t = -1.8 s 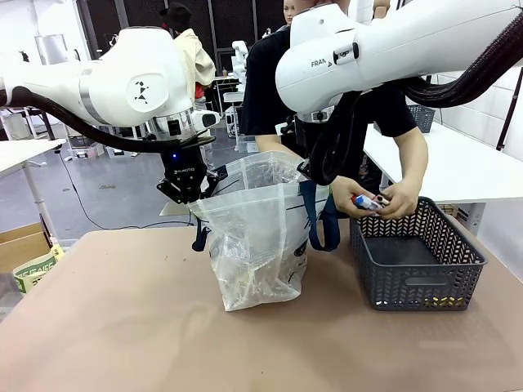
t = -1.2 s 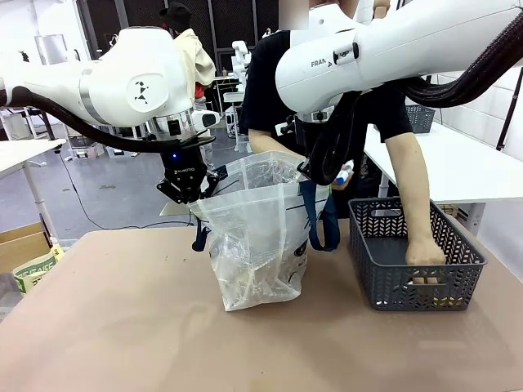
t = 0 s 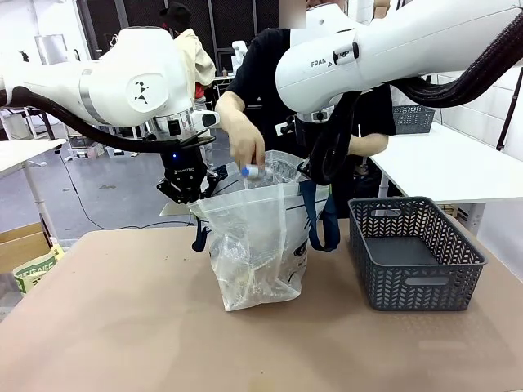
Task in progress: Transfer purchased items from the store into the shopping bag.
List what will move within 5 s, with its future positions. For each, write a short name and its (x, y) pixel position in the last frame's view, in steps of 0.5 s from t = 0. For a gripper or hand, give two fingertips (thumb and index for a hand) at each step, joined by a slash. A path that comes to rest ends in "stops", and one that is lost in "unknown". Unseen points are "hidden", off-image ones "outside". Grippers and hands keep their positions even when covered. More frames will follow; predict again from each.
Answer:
dark gray plastic basket: (414, 254) (414, 254) (414, 254) (414, 254) (414, 254) (414, 254) (414, 254) (414, 254) (414, 254) (413, 249) (409, 223)
hand on the left: (260, 167)/(244, 170) (259, 180)/(246, 187) (249, 170)/(241, 180) (228, 135)/(229, 147) outside outside outside outside outside outside outside
hand on the right: outside outside (271, 137)/(273, 151) (254, 151)/(253, 167) (281, 166)/(282, 178) (309, 180)/(311, 190) (333, 192)/(337, 199) (345, 195)/(352, 199) (356, 198)/(367, 200) (367, 199)/(377, 198) (374, 187)/(372, 184)

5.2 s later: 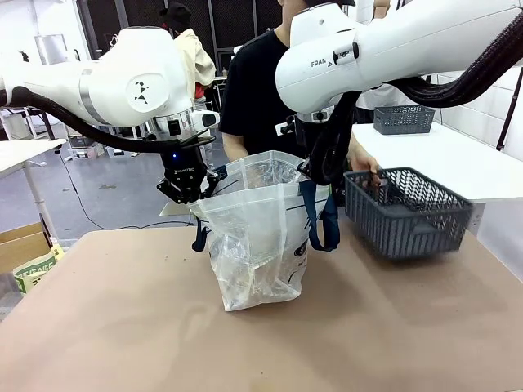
translucent shopping bag with blue handles: (260, 229) (261, 229) (264, 231) (266, 232) (266, 234) stops
dark gray plastic basket: (407, 212) (403, 163) (418, 153) (434, 143) (447, 144) (458, 148) (470, 152) stops
hand on the left: outside (351, 165)/(354, 183) (381, 151)/(388, 165) (411, 137)/(422, 147) (427, 136)/(440, 145) (440, 139)/(453, 148) (454, 141)/(466, 150) (356, 203)/(353, 209) (334, 217)/(329, 223) (335, 216)/(329, 221) (342, 216)/(337, 221)
hand on the right: (377, 183)/(370, 179) (364, 138)/(354, 145) (380, 134)/(375, 140) (396, 130)/(396, 136) outside outside outside outside outside outside outside
robot's left gripper: (200, 217)/(199, 217) (203, 217)/(203, 217) (219, 211)/(218, 211) (227, 210)/(226, 210) (232, 207)/(231, 207) (246, 206)/(245, 206) (254, 204)/(253, 205) (254, 205)/(253, 205) (256, 204)/(255, 204) (274, 189)/(256, 194) (283, 182)/(250, 194)
robot's right gripper: (325, 195)/(325, 195) (323, 194)/(322, 194) (306, 193)/(306, 193) (301, 193)/(300, 193) (297, 189)/(296, 189) (285, 187)/(284, 187) (276, 182)/(276, 182) (273, 184)/(273, 184) (273, 185)/(273, 185) (273, 186)/(272, 186) (269, 186)/(269, 186)

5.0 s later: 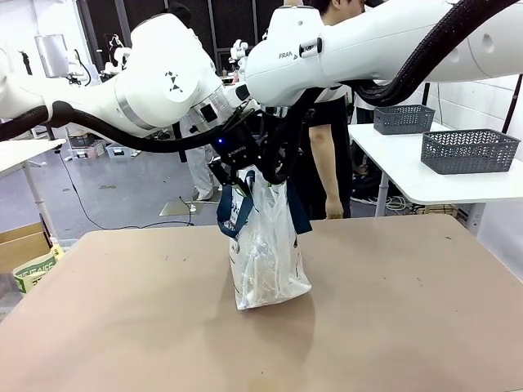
dark gray plastic basket: (404, 119) (404, 119) (404, 119) (410, 127) (419, 132) (433, 134) (438, 135) stops
hand on the right: outside outside (387, 113)/(381, 117) (396, 119)/(393, 125) (408, 124)/(406, 131) (421, 126)/(419, 132) (427, 123)/(424, 130) outside outside outside outside
robot's left gripper: (283, 182)/(250, 194) (284, 172)/(249, 186) (284, 188)/(249, 201) (278, 195)/(251, 204) (267, 202)/(256, 205) (256, 203)/(255, 204) stops
robot's right gripper: (269, 186)/(269, 186) (266, 188)/(266, 188) (263, 188)/(262, 188) (263, 188)/(262, 188) (262, 188)/(262, 188) (260, 187)/(259, 187) (263, 188)/(262, 188) (275, 185)/(266, 184) (301, 173)/(274, 169) (342, 158)/(313, 161) (369, 151)/(360, 164)

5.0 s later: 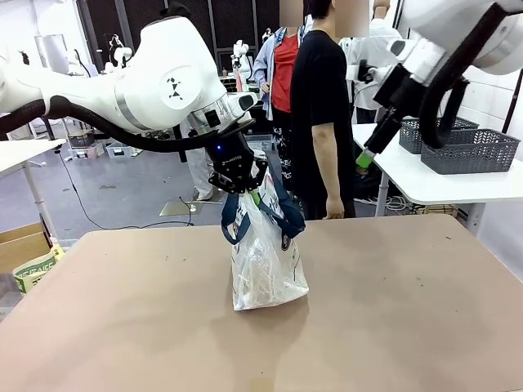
translucent shopping bag with blue handles: (266, 237) (266, 237) (266, 237) (266, 237) (264, 239) (256, 240) (244, 234) (203, 215) (152, 214) (144, 220) (136, 225)
hand on the left: (342, 216)/(337, 220) (346, 215)/(340, 220) (349, 215)/(343, 220) (352, 215)/(346, 220) (355, 214)/(349, 219) (354, 214)/(348, 219) (353, 215)/(347, 220) (356, 215)/(351, 220) (360, 216)/(355, 222) (363, 216)/(357, 224) (365, 217)/(359, 225)
robot's left gripper: (257, 204)/(255, 204) (257, 204)/(255, 204) (257, 204)/(255, 204) (257, 204)/(255, 204) (257, 204)/(255, 204) (236, 207)/(235, 207) (229, 195)/(227, 195) (191, 169)/(190, 169) (128, 172)/(126, 172) (109, 184)/(107, 184) (114, 184)/(112, 184)
robot's right gripper: (369, 151)/(360, 164) (373, 151)/(364, 164) (371, 150)/(363, 162) (363, 140)/(360, 150) (360, 145)/(358, 156) stops

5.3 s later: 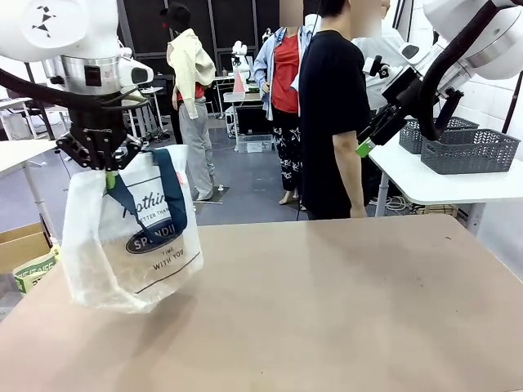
translucent shopping bag with blue handles: (132, 229) (91, 216) (58, 221) (50, 229) (44, 240) (47, 251) (57, 256) (56, 261) stops
robot's left gripper: (111, 186)/(110, 186) (63, 173)/(61, 173) (25, 181)/(23, 182) (11, 192)/(9, 192) (12, 203)/(10, 203) (16, 213)/(14, 214) (26, 222)/(24, 222) (21, 228)/(19, 229) (34, 224)/(14, 228) (46, 208)/(3, 215) (53, 196)/(4, 201)

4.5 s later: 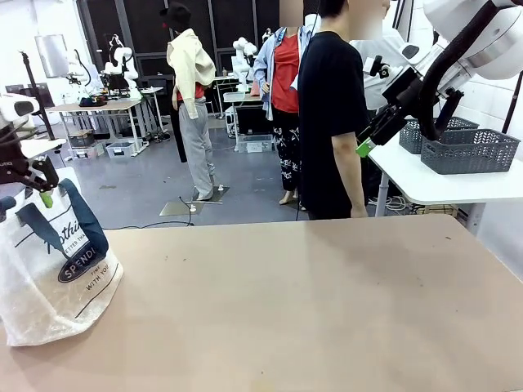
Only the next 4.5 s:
hand on the left: (367, 217)/(361, 226) (367, 217)/(362, 226) (368, 217)/(362, 226) (368, 217)/(363, 226) (367, 217)/(362, 225) (364, 215)/(358, 222) (361, 214)/(355, 219) stops
robot's left gripper: (46, 208)/(3, 215) (53, 196)/(4, 201) (53, 195)/(5, 200) (54, 195)/(5, 199) (91, 184)/(58, 187) (119, 179)/(101, 174) (136, 184)/(125, 178) stops

